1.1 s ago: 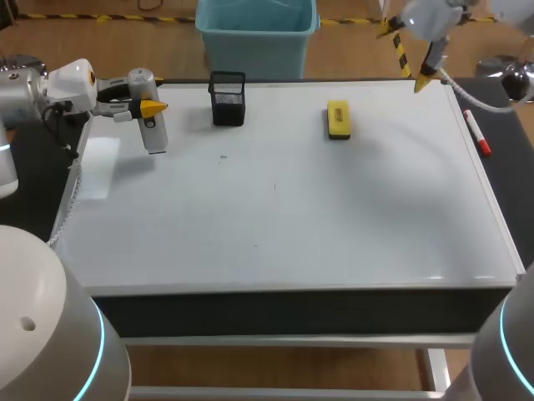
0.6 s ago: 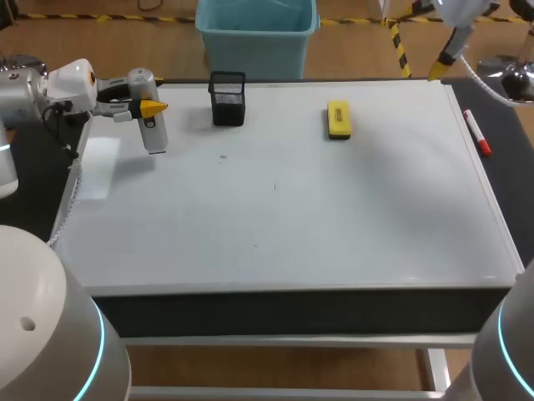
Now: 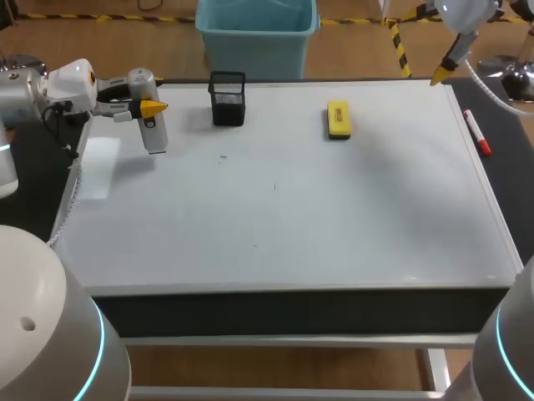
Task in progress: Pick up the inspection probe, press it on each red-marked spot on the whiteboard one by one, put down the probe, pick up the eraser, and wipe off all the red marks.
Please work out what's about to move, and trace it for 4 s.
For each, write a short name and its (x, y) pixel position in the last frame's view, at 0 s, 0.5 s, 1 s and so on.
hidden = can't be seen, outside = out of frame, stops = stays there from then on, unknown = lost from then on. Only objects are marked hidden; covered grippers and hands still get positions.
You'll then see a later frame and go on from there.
silver inspection probe: (148, 111) (155, 91) (180, 49) (204, 38) (217, 40) (223, 48) (225, 59) (225, 68) (226, 74)
robot's left gripper: (158, 91) (165, 73) (190, 30) (215, 20) (229, 23) (234, 29) (234, 40) (235, 50) (236, 57)

